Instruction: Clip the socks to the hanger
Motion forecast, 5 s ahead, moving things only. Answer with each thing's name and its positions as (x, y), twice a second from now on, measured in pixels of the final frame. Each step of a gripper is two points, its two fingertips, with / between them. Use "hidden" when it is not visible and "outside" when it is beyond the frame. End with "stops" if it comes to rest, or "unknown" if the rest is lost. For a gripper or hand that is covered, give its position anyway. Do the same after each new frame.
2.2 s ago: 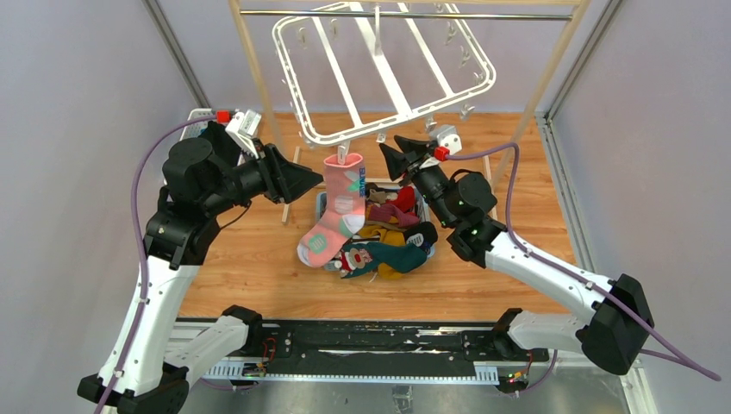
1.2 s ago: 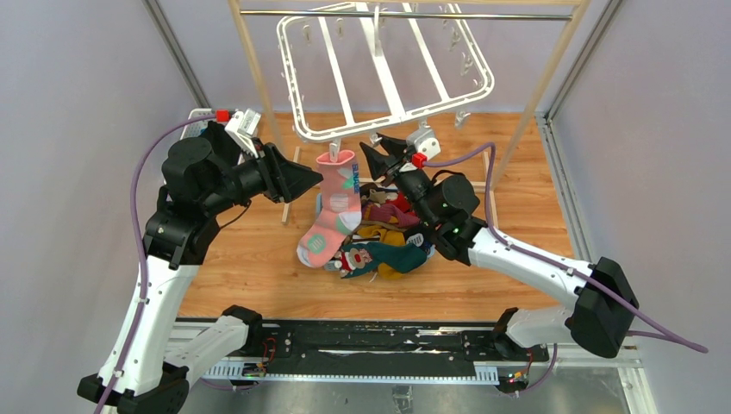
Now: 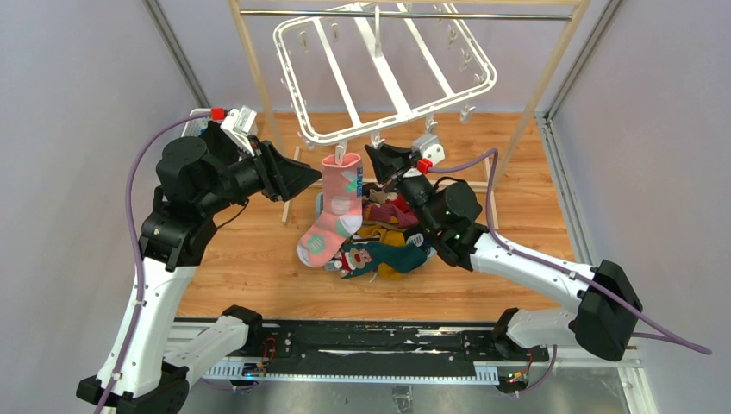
pink patterned sock: (332, 213) (330, 213) (327, 210) (321, 210) (319, 211) (316, 214) (315, 210) (312, 204) (308, 190) (305, 191) (305, 185)
robot's left gripper: (311, 168)/(321, 172) (310, 167)/(321, 172) (312, 161)/(322, 169) (313, 186)/(324, 192) (318, 157)/(331, 163) (326, 145)/(339, 151) (322, 143)/(337, 149) (329, 142)/(341, 146) (326, 140)/(338, 143) (324, 142)/(336, 144) (325, 140)/(330, 141)
robot's right gripper: (366, 144)/(371, 141) (358, 153)/(363, 150) (340, 152)/(346, 149) (335, 154)/(341, 152) (330, 161)/(336, 157) (329, 162)/(334, 159) (328, 162)/(334, 159) (326, 161)/(331, 158) (325, 161)/(330, 158) stops

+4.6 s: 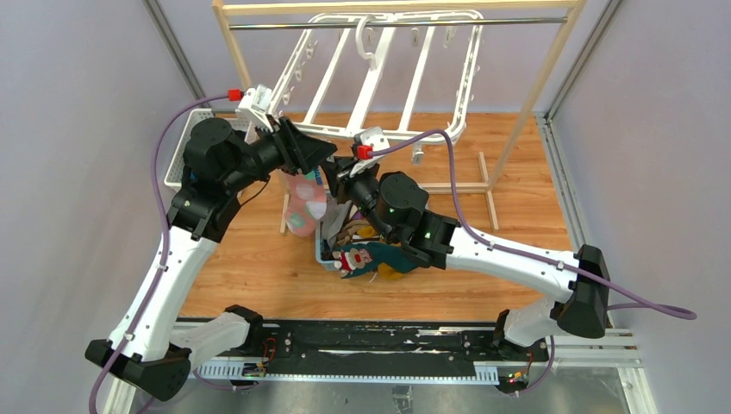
dark green Christmas sock: (380, 258) (380, 258) (380, 258) (380, 258) (380, 258) (380, 258) (382, 257) (387, 252) (394, 247) (389, 248) hidden
robot's right gripper: (320, 161)/(325, 159) (319, 163)/(325, 160) (346, 198)/(366, 185) (396, 241)/(413, 230) (370, 267)/(382, 247) (340, 266)/(342, 241) (345, 263)/(345, 244) (356, 230)/(356, 229) (365, 221)/(374, 206) (356, 226)/(368, 206) (348, 247)/(356, 229)

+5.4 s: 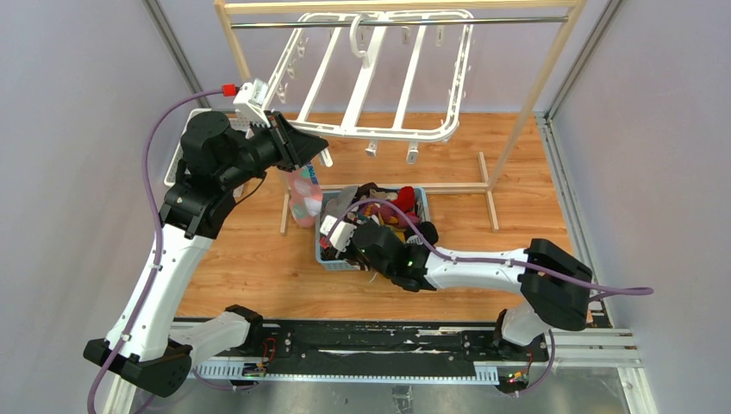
dark green Christmas sock: hidden hidden (357, 222) (355, 207) (351, 204) (346, 200) (340, 202) (336, 204) (341, 204) (338, 202) (334, 208)
robot's left gripper: (324, 141)/(326, 141) (324, 141)/(326, 141) (323, 141)/(326, 141) (322, 140)/(325, 140) (321, 140)/(324, 140) (321, 140)/(324, 140) (320, 140)/(323, 140) (320, 139)/(322, 139) (318, 139)/(321, 139) (313, 138)/(322, 139) (308, 142)/(323, 143)
robot's right gripper: (344, 239)/(349, 229) (346, 222)/(346, 221) (349, 192)/(349, 192) (341, 179)/(341, 178) (338, 173)/(339, 173) (333, 169)/(334, 169) (328, 169)/(329, 168) (324, 170)/(324, 170) (330, 166)/(331, 165) (328, 167)/(329, 167) (317, 180)/(330, 166)

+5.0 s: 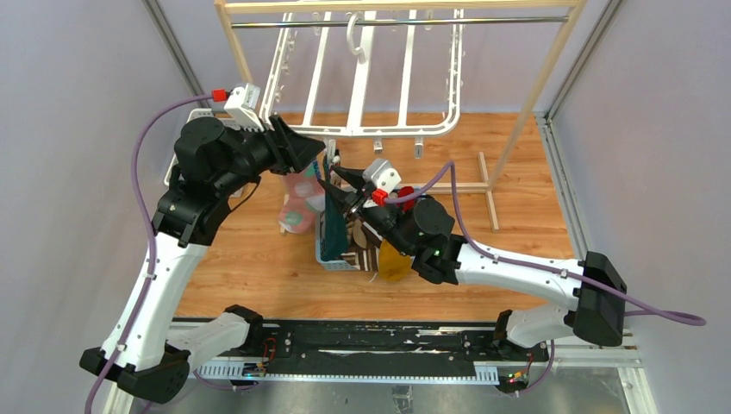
dark green Christmas sock: (333, 209) (335, 197) (336, 184) (336, 181) (336, 181) (336, 181) (327, 182) (320, 173) (317, 174) (314, 177) (312, 180)
pink patterned sock: (300, 192) (300, 192) (299, 192) (299, 192) (299, 192) (298, 192) (296, 189) (295, 183) (292, 180) stops
robot's left gripper: (308, 142)/(324, 142) (308, 143)/(321, 144) (308, 143)/(321, 144) (308, 144)/(321, 145) (308, 145)/(320, 146) (306, 146)/(318, 147) (312, 153)/(325, 156) (327, 149)/(342, 159) (328, 142)/(346, 155) (335, 144)/(351, 156) (341, 144)/(345, 147)
robot's right gripper: (317, 178)/(329, 167) (361, 183)/(379, 169) (387, 167)/(405, 156) (371, 156)/(388, 146) (368, 149)/(377, 145) (368, 149)/(373, 146) (358, 157)/(363, 154) (336, 157)/(341, 154) (333, 158)/(338, 156) (331, 159)/(336, 156) (325, 161)/(336, 155)

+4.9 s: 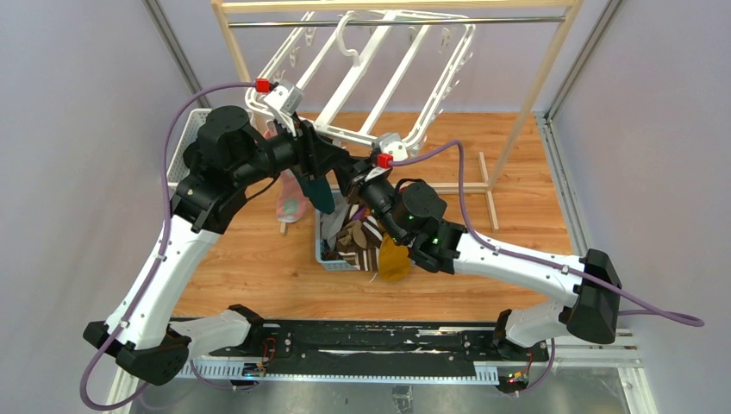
robot's left gripper: (339, 145)/(348, 150) (336, 143)/(339, 145) (332, 144)/(336, 146) stops
robot's right gripper: (329, 158)/(334, 156) (346, 187)/(365, 176) (388, 216)/(406, 207) (382, 235)/(394, 226) (374, 224)/(383, 217) (374, 211)/(375, 210) (359, 222)/(363, 219) (375, 213)/(390, 205) (367, 224)/(379, 202) (343, 261)/(341, 234) (329, 245)/(325, 221)

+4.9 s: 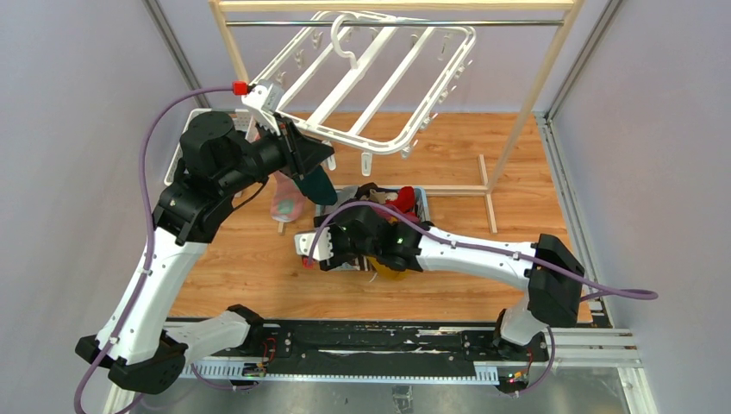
mustard yellow sock: (389, 253) (389, 254) (389, 255) (389, 256) (389, 257) (389, 258) (388, 258) (389, 258) (388, 256) (374, 234) (360, 216)
robot's right gripper: (329, 245)/(326, 220) (339, 251)/(333, 235) (342, 234)/(342, 233) (385, 234)/(385, 233) (390, 253)/(394, 237) (383, 256)/(386, 238) (376, 266)/(376, 253) (377, 265)/(377, 263) (378, 225)/(378, 224) (365, 186)/(366, 185) (357, 174)/(358, 173)

